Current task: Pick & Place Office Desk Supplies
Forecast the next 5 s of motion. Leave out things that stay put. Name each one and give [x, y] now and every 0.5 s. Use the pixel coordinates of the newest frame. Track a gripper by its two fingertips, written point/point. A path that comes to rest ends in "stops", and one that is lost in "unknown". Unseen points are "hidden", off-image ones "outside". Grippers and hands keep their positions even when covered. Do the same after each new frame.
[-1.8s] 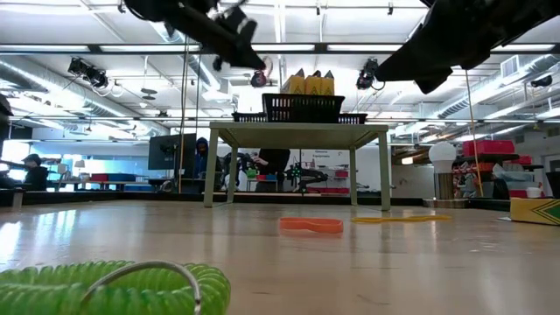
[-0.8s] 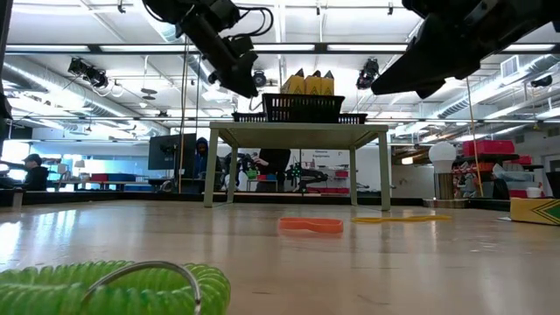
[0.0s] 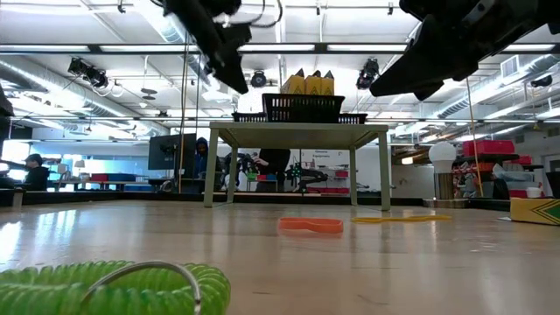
Crayola crayon box: [544, 212] [544, 212] [544, 212] [544, 212] [533, 213] [522, 214] [511, 215] [478, 200] [445, 184] [411, 169] [388, 160]
robot's left gripper: [244, 94]/[247, 93] [240, 53]/[240, 53] [224, 39]/[223, 38] [224, 41]/[223, 40] [224, 43]/[223, 42] [223, 48]/[222, 47] [223, 47]/[222, 47] [221, 54]/[220, 53] [230, 87]/[225, 81] [224, 106]/[213, 92] [264, 106]/[258, 87]
robot's right gripper: [373, 90]/[372, 92] [416, 147]/[415, 148] [534, 189]/[518, 185] outside/[539, 204] [529, 201]/[528, 201] [525, 204]/[510, 204] [501, 204]/[500, 204] [466, 129]/[465, 129] [459, 136]/[459, 136] [419, 116]/[418, 116] [415, 101]/[415, 101]

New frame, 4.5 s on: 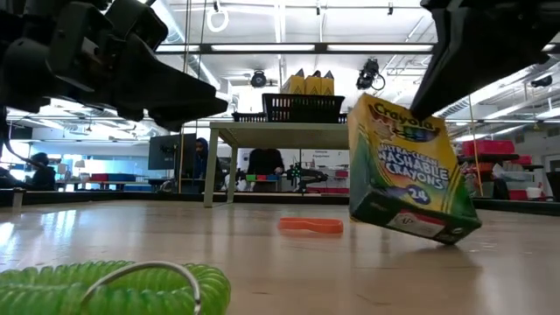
Crayola crayon box: [411, 169] [388, 160] [365, 151] [341, 143] [321, 129] [227, 79] [200, 73] [208, 56] [218, 50] [224, 48] [229, 46]
robot's left gripper: [224, 106]/[213, 92] [264, 106]/[258, 87] [311, 135]/[311, 104] [322, 152]/[331, 135] [320, 143]/[323, 140] [207, 83]/[203, 79] [184, 84]/[178, 81] [206, 64]/[201, 60] [216, 60]/[212, 57] [219, 53]/[215, 49] [222, 61]/[216, 53]
robot's right gripper: [419, 116]/[418, 116] [415, 101]/[415, 101] [392, 102]/[392, 102] [371, 95]/[371, 95] [369, 80]/[369, 75] [302, 26]/[308, 40] outside/[237, 8] [223, 6]/[237, 26] [221, 9]/[232, 26] [222, 11]/[229, 22] [224, 12]/[230, 20]

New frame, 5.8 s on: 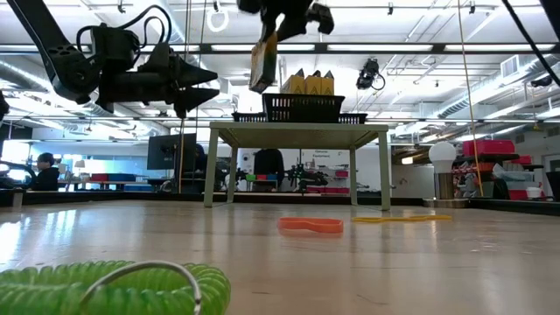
Crayola crayon box: [263, 63] [267, 74] [272, 85] [276, 95] stops
thin yellow rubber band: [401, 219] [401, 219] [401, 219] [401, 219] [401, 219] [401, 219] [401, 219] [401, 218] [375, 199] [353, 183] [343, 170]
robot's left gripper: [220, 92]/[218, 77] [220, 95]/[218, 80] [219, 95]/[219, 81] [219, 96]/[219, 81] [220, 103]/[217, 90] [220, 89]/[219, 89] [213, 120]/[212, 120] [232, 145]/[231, 145] [278, 167]/[276, 166] [308, 170]/[307, 170] [307, 151]/[307, 151]
robot's right gripper: [264, 37]/[273, 40] [273, 47]/[282, 48] [271, 56]/[281, 56] [266, 57]/[282, 58] [278, 32]/[279, 32] [319, 108]/[319, 108] [378, 200]/[379, 199] [399, 225]/[395, 222] [367, 188]/[367, 188] [344, 166]/[344, 166] [336, 157]/[336, 157]

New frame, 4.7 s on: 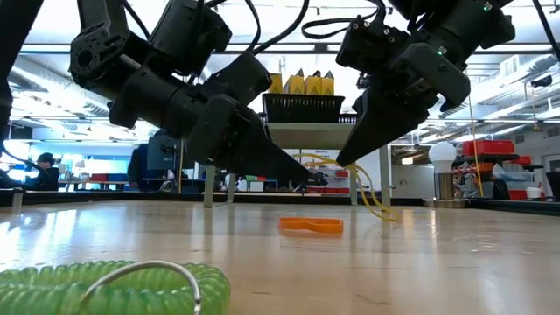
thin yellow rubber band: [349, 179] [328, 154] [266, 89] [254, 79] hidden hidden hidden hidden hidden hidden hidden
robot's left gripper: [307, 175]/[307, 176] [294, 133]/[294, 133] [245, 48]/[245, 48] [252, 48]/[252, 48] [261, 93]/[261, 93] [244, 105]/[251, 103] [227, 72]/[230, 71] [218, 66]/[218, 66] [199, 83]/[199, 83] [204, 88]/[203, 88] [203, 87]/[202, 86]
robot's right gripper: [340, 163]/[340, 163] [337, 155]/[335, 156] [349, 157]/[346, 156] [344, 157]/[344, 156] [344, 156]/[343, 156] [339, 151]/[339, 151] [339, 154]/[339, 154] [334, 158]/[334, 158] [345, 136]/[344, 140] [340, 203]/[341, 198] [322, 230]/[324, 226]

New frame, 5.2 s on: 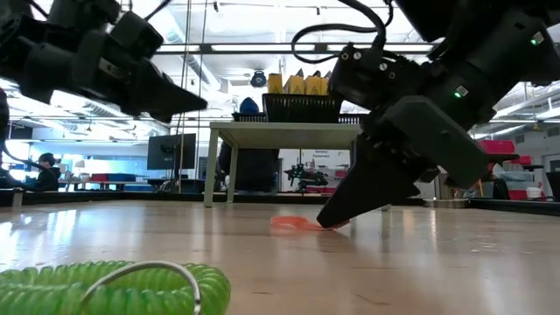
wide orange rubber band: [308, 223] [295, 207] [288, 189] [257, 139] [231, 79] [243, 68] [255, 89] hidden hidden hidden hidden
robot's left gripper: [205, 103]/[203, 101] [264, 162]/[248, 163] [283, 205]/[271, 217] [257, 178]/[256, 178] [229, 75]/[229, 75] [243, 70]/[243, 70] [263, 115]/[264, 115] [241, 100]/[244, 98] [193, 86]/[191, 85] [103, 139]/[73, 128] [116, 218]/outside
robot's right gripper: [322, 223]/[322, 223] [312, 199]/[312, 199] [295, 162]/[295, 162] [292, 158]/[295, 158] [293, 156]/[299, 155] [295, 157]/[295, 157] [295, 159]/[295, 159] [296, 160]/[297, 160] [295, 159]/[296, 159] [300, 145]/[301, 145] [304, 144]/[304, 144]

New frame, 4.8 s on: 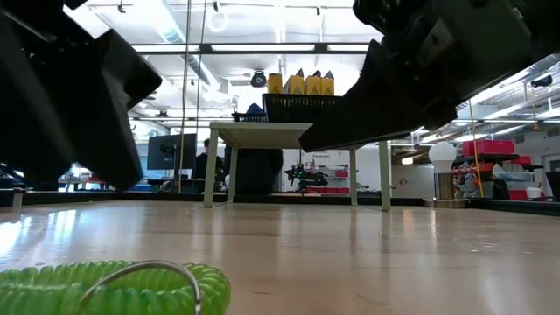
green coil keychain with metal ring: [105, 294] [129, 285] [96, 267] [96, 267] [96, 267] [153, 229] [248, 165] [259, 122] [261, 106] [309, 53] [362, 43]
robot's left gripper: [115, 175]/[27, 159] [155, 243]/[102, 258] [143, 177]/[138, 178] [105, 123]/[79, 112] [109, 215]/outside [66, 270]/[50, 275] [211, 163]/[211, 165] [217, 125]/[218, 127] [227, 103]/[228, 106] [205, 113]/[204, 119] [228, 100]/[226, 96]
robot's right gripper: [304, 144]/[304, 144] [304, 144]/[304, 144] [306, 142]/[306, 143] [298, 129]/[305, 142] [296, 126]/[303, 142] [295, 127]/[302, 142] [289, 112]/[304, 143] [262, 88]/[282, 125] [259, 96]/[264, 105] [295, 61]/[296, 64] [361, 40]/[362, 40]

